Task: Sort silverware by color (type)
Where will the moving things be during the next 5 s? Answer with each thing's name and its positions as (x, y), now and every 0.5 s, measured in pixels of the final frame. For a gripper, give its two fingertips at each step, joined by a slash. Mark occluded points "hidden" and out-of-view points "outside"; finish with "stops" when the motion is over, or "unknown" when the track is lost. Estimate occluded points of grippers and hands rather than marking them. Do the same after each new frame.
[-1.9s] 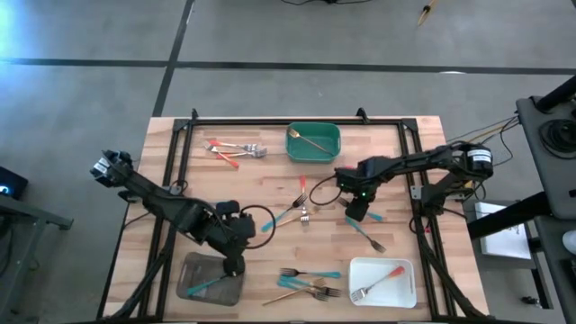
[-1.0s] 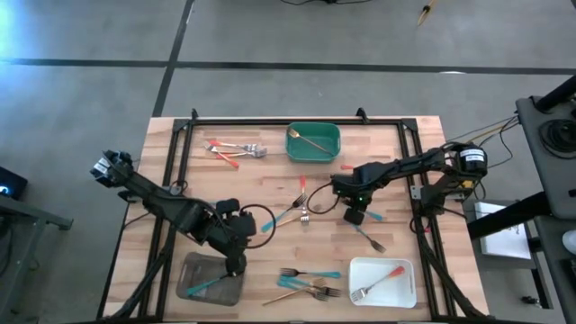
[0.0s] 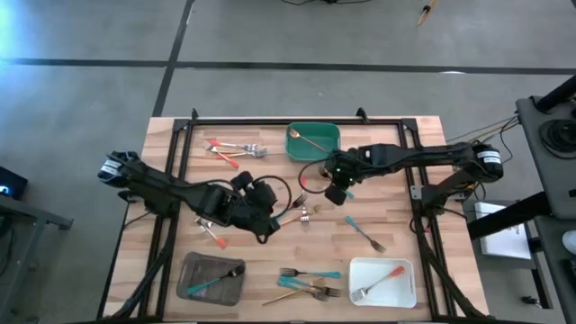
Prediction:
teal-handled dark fork: (336, 183) (329, 173) (316, 167) (310, 165) (304, 163) (301, 162) (300, 162) (295, 163) (273, 176) (237, 222) (223, 266)
robot's left gripper: (274, 196)/(276, 199) (284, 190)/(286, 193) (297, 186)/(298, 188) (298, 178)/(299, 183) (297, 163)/(300, 173) (298, 159)/(301, 166) (299, 161)/(300, 163) (299, 162)/(299, 162) (274, 163)/(274, 163) (238, 229)/(238, 230) (209, 268)/(209, 268)
robot's right gripper: (332, 180)/(332, 180) (327, 171)/(327, 171) (312, 163)/(312, 163) (304, 161)/(304, 161) (296, 155)/(296, 155) (292, 154)/(292, 154) (292, 153)/(292, 153) (294, 160)/(295, 157) (316, 170)/(319, 163) (346, 179)/(348, 174) (346, 181)/(347, 175)

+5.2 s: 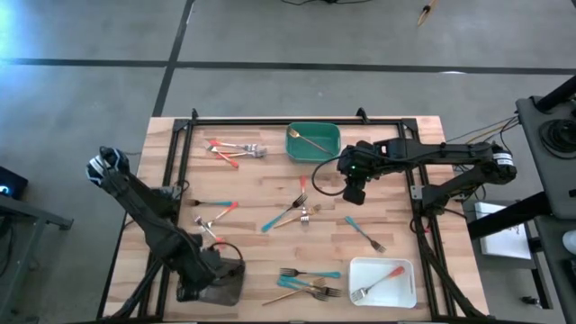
red-handled silver fork: hidden hidden hidden hidden (364, 167) (364, 167) (364, 167) (365, 167) (366, 167) (368, 167) (364, 181)
robot's left gripper: (195, 278)/(195, 278) (203, 280)/(203, 280) (200, 284)/(200, 287) (201, 274)/(203, 280) (247, 213)/(250, 219) (243, 174)/(247, 180) (231, 153)/(234, 159) (221, 146)/(224, 153) stops
robot's right gripper: (345, 181)/(346, 175) (341, 179)/(343, 174) (342, 179)/(343, 174) (343, 178)/(345, 173) (354, 164)/(357, 160) (358, 170)/(360, 166) (363, 168)/(365, 164) (364, 168)/(365, 164) (365, 170)/(365, 168) (369, 167)/(369, 167) (365, 186)/(366, 186)

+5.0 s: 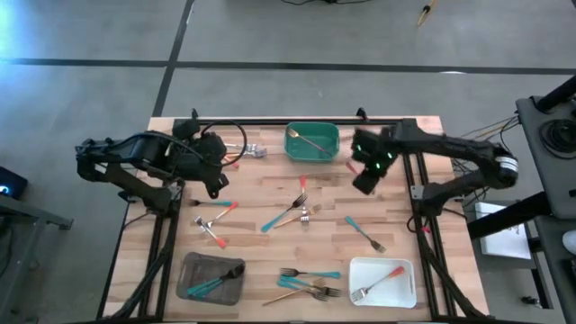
red-handled silver fork: (364, 181) (377, 243) (383, 280) (378, 280) stops
teal-handled dark fork: (365, 234) (365, 234) (365, 234) (365, 234) (365, 234) (365, 234) (365, 234) (365, 234) (365, 234) (366, 233) (353, 223)
robot's left gripper: (220, 147)/(224, 153) (220, 147)/(224, 153) (231, 148)/(235, 153) (231, 160)/(235, 165) (229, 186)/(230, 192) (237, 212)/(236, 218) (230, 205)/(228, 211) (230, 193)/(230, 199) stops
robot's right gripper: (365, 186)/(366, 186) (375, 257)/(375, 256) (386, 283)/(385, 282) (384, 284)/(383, 279) (378, 275)/(377, 269) (350, 242)/(351, 237) (359, 224)/(362, 220) (368, 232)/(370, 228) (364, 235)/(367, 231) stops

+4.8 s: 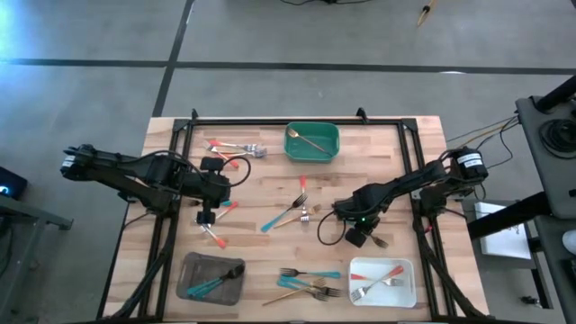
teal-handled dark fork: (366, 232) (333, 209) (300, 186) (278, 167) (274, 156) (272, 149) (272, 149) (270, 148) (250, 176) (221, 226) (217, 248)
robot's left gripper: (229, 192)/(229, 199) (236, 185)/(236, 191) (261, 182)/(260, 188) (268, 174)/(269, 180) (261, 141)/(263, 147) (267, 139)/(270, 144) (271, 139)/(272, 140) (271, 140)/(271, 140) (257, 150)/(257, 150) (214, 229)/(214, 229) (212, 257)/(212, 257)
robot's right gripper: (368, 234)/(368, 234) (349, 221)/(349, 221) (297, 182)/(297, 182) (272, 169)/(272, 169) (270, 151)/(270, 151) (273, 145)/(273, 145) (273, 145)/(273, 145) (271, 149)/(272, 148) (291, 162)/(297, 154) (305, 171)/(309, 165) (304, 178)/(308, 172)

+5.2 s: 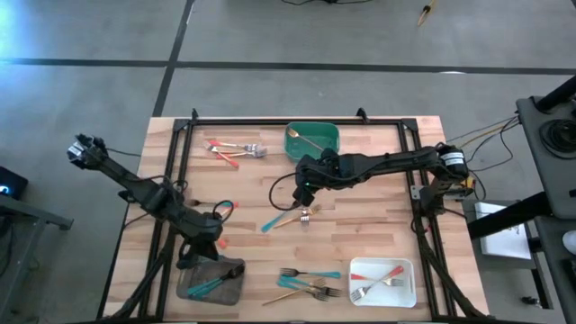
teal-handled dark fork: (216, 257) (219, 266) (224, 280) stops
gold fork: (298, 216) (298, 216) (298, 216) (298, 216) (298, 216) (298, 216) (298, 216) (298, 216) (298, 216) (297, 215) (301, 191)
robot's left gripper: (217, 260)/(217, 260) (222, 268)/(222, 269) (230, 282)/(228, 286) (261, 280)/(259, 286) (263, 291)/(260, 297) (251, 282)/(248, 288) (249, 278)/(246, 284) stops
robot's right gripper: (304, 178)/(308, 173) (304, 184)/(308, 179) (325, 188)/(328, 182) (315, 211)/(316, 203) (306, 221)/(303, 215) (300, 221)/(298, 215) (298, 216)/(296, 210) (299, 217)/(298, 213) (302, 218)/(301, 214) (301, 217)/(301, 217) (298, 214)/(298, 214)

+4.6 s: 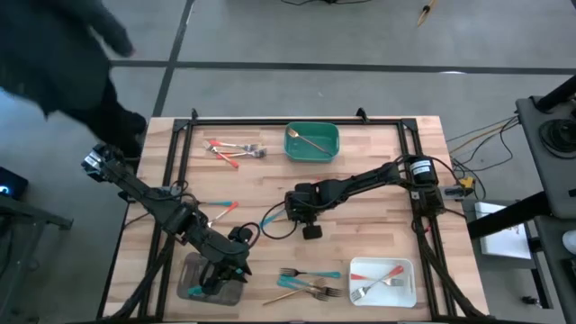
gold fork: (297, 215) (301, 184) (306, 154) (307, 142) stops
red-handled silver fork: hidden hidden (314, 209) (314, 209) (314, 209) (314, 209) (314, 209) (314, 209) (315, 210) (321, 213) (343, 222)
robot's left gripper: (250, 277)/(247, 282) (250, 276)/(247, 282) (252, 272)/(249, 277) (253, 266)/(250, 272) (254, 265)/(252, 271) (254, 265)/(252, 271) (253, 267)/(251, 273) stops
robot's right gripper: (301, 218)/(301, 218) (297, 211)/(297, 211) (300, 153)/(300, 153) (311, 144)/(311, 143) (313, 150)/(316, 145) (320, 208)/(318, 203) (311, 214)/(308, 209) (313, 218)/(307, 209) (314, 213)/(310, 207) (314, 212)/(314, 212) (333, 218)/(333, 218)

